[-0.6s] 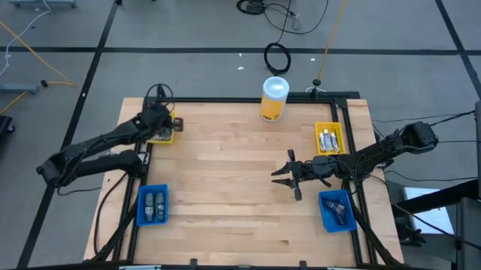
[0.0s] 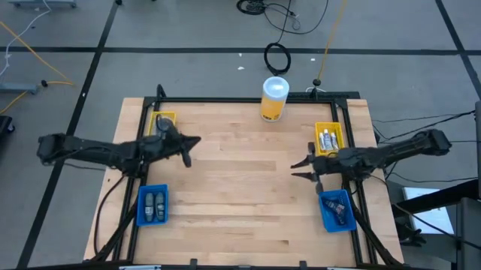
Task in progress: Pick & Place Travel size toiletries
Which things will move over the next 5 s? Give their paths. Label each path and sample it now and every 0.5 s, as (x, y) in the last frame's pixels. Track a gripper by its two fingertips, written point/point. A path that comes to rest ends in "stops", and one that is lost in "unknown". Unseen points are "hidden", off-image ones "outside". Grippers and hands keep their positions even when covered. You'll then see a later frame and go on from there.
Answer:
robot's left gripper: (201, 136)/(201, 137) (203, 147)/(203, 148) (203, 147)/(203, 148) (203, 147)/(203, 148) (196, 149)/(196, 149) (185, 150)/(185, 150) (188, 154)/(188, 154) stops
robot's right gripper: (292, 172)/(291, 167) (305, 159)/(305, 159) (304, 155)/(304, 155) (300, 155)/(300, 155) stops

